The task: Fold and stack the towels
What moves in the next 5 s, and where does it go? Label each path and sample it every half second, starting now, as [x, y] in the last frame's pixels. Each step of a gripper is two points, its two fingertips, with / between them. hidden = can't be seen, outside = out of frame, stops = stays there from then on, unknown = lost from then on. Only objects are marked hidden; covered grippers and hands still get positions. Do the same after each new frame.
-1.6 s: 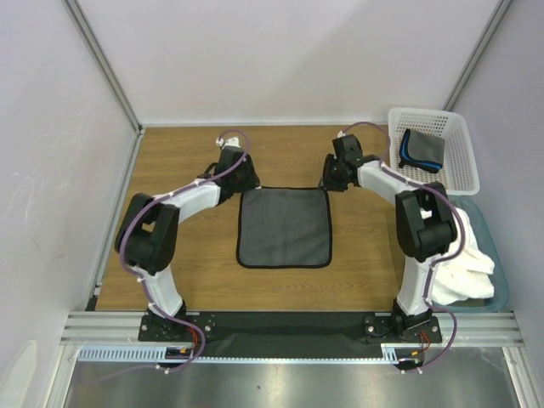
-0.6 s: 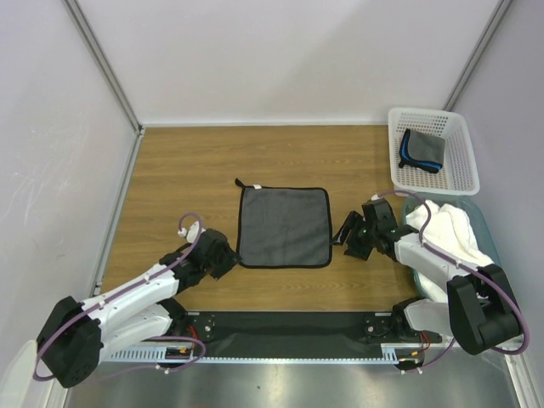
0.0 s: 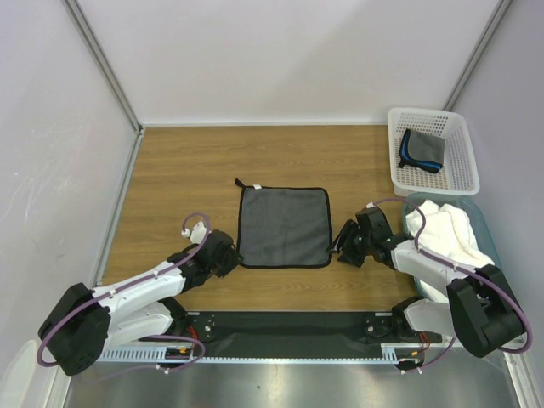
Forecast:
robot's left gripper: [235, 263]/[242, 257] [236, 260]/[241, 256] [238, 258]/[242, 254] [240, 256]/[243, 252] [240, 255]/[244, 252] stops
robot's right gripper: [327, 250]/[338, 258] [325, 255]/[334, 261] [320, 254]/[325, 256] [323, 254]/[336, 261] [318, 257]/[333, 271] [315, 252]/[326, 268] [325, 246]/[333, 262] [329, 243]/[336, 258] [329, 242]/[336, 257] [321, 244]/[329, 263] [323, 239]/[330, 256]

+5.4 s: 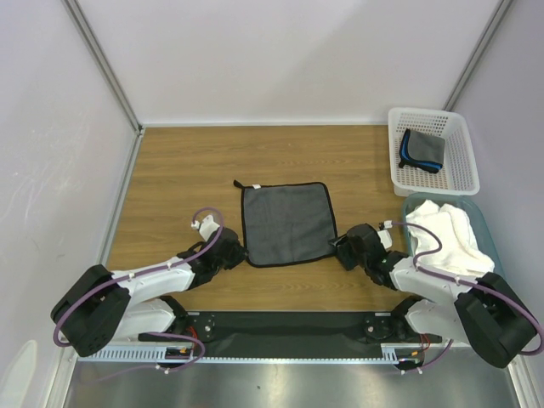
grey and yellow towel: [289, 225] [290, 225] [289, 225] [288, 225] [287, 225] [287, 226] [283, 229] [283, 224] [284, 219] stops
robot's left gripper: [244, 253]/[247, 251] [244, 253]/[246, 251] [244, 253]/[246, 251] [242, 261]/[249, 256] [247, 258]/[253, 254] [244, 257]/[244, 257] [237, 264]/[237, 264] [236, 243]/[236, 243] [237, 226]/[237, 226] [237, 221]/[237, 221] [237, 214]/[237, 214]
robot's right gripper: [330, 241]/[335, 253] [333, 243]/[337, 248] [336, 252]/[336, 252] [332, 251]/[332, 251] [330, 251]/[330, 251] [330, 252]/[330, 252] [331, 259]/[331, 259] [332, 228]/[332, 228] [330, 216]/[330, 216] [328, 212]/[328, 212] [329, 205]/[329, 205]

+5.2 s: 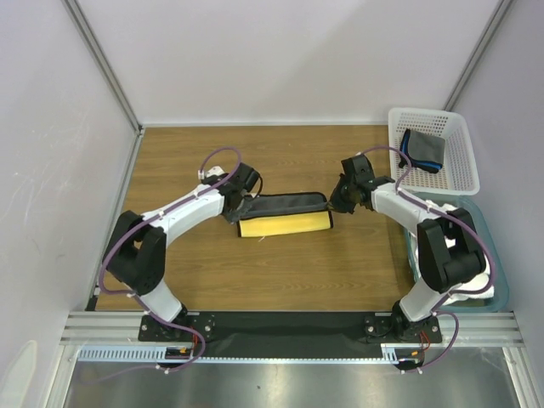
robot's left gripper: [237, 216]/[237, 216] [238, 210]/[238, 210] [238, 210]/[238, 210] [239, 207]/[239, 207] [239, 203]/[239, 203] [239, 204]/[239, 204] [230, 203]/[242, 195] [231, 199]/[251, 185] [252, 206]/[274, 191] [257, 215]/[278, 203] [257, 217]/[277, 205]
robot's right gripper: [328, 207]/[328, 207] [328, 205]/[328, 205] [327, 205]/[327, 205] [327, 203]/[327, 203] [327, 199]/[327, 199] [327, 197]/[327, 197] [325, 187]/[335, 193] [317, 179]/[332, 192] [297, 183]/[311, 199] [289, 191]/[303, 206] [291, 180]/[302, 196]

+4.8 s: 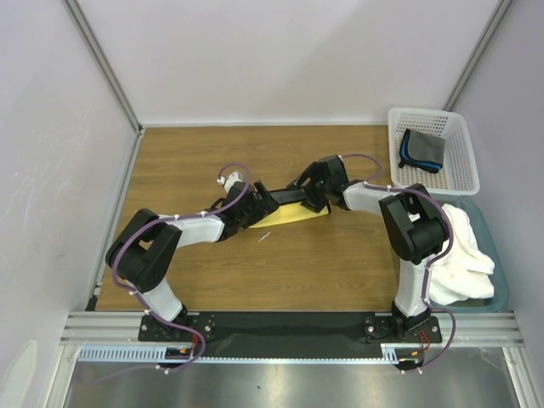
grey and yellow towel: [284, 208] [283, 206] [279, 202] [269, 198] [268, 192] [273, 188] [275, 190] [277, 191] [277, 191] [275, 192] [260, 200]
robot's left gripper: [257, 217]/[277, 204] [257, 217]/[277, 205] [255, 217]/[277, 205] [238, 207]/[260, 196] [241, 190]/[263, 183] [248, 178]/[270, 174] [261, 172]/[281, 172] [253, 158]/[276, 161] [282, 179]/[308, 180] [279, 212]/[304, 209] [256, 219]/[281, 219]
robot's right gripper: [289, 187]/[302, 202] [289, 171]/[299, 187] [288, 160]/[297, 176] [303, 181]/[315, 190] [296, 206]/[298, 207] [294, 214]/[294, 214] [274, 216]/[274, 216] [275, 206]/[275, 206] [352, 188]/[352, 188] [361, 203]/[361, 203] [360, 206]/[360, 206]

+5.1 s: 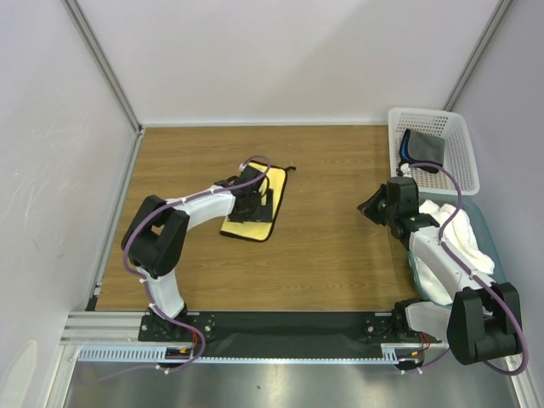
grey and yellow towel: [256, 201] [229, 198] [255, 214] [277, 247] [267, 246] [261, 243] [263, 238] [273, 233] [288, 235] [295, 239] [296, 238]
robot's left gripper: [243, 221]/[268, 221] [213, 217]/[238, 216] [252, 223]/[273, 232] [270, 255]/[286, 273] [249, 236]/[276, 242] [236, 269]/[262, 261] [232, 262]/[254, 249] [239, 227]/[261, 226] [249, 207]/[269, 213] [242, 220]/[264, 218] [248, 235]/[263, 233]
robot's right gripper: [360, 207]/[360, 207] [357, 207]/[357, 207] [357, 208]/[357, 208] [365, 209]/[365, 209] [315, 205]/[315, 205] [277, 206]/[277, 206] [282, 213]/[282, 213] [301, 221]/[301, 221] [324, 238]/[324, 238] [318, 216]/[318, 216] [310, 230]/[310, 230]

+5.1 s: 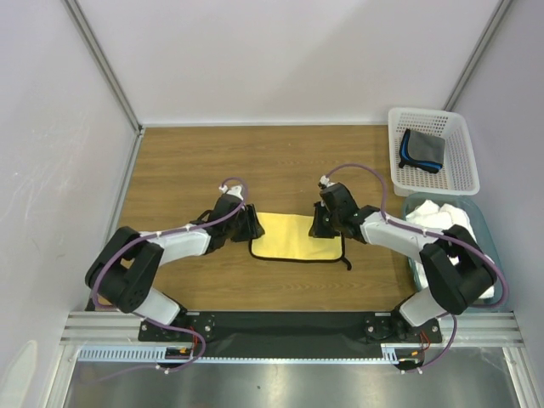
grey and yellow towel: [297, 238] [296, 237] [285, 233] [275, 229] [281, 233] [281, 233] [283, 232] [279, 232] stops
robot's left gripper: [251, 233]/[264, 231] [252, 232]/[252, 232] [244, 217]/[244, 217] [227, 228]/[236, 226] [225, 221]/[240, 218] [237, 218]/[247, 216] [244, 215]/[248, 214] [242, 214]/[242, 214] [259, 216]/[259, 216] [266, 214]/[266, 214] [264, 213]/[264, 213]
robot's right gripper: [310, 234]/[310, 234] [300, 240]/[300, 240] [282, 234]/[282, 234] [280, 233]/[280, 233] [287, 236]/[287, 236] [301, 225]/[301, 225] [309, 231]/[309, 231] [303, 234]/[303, 234] [285, 232]/[285, 232] [288, 230]/[288, 230] [307, 224]/[307, 224]

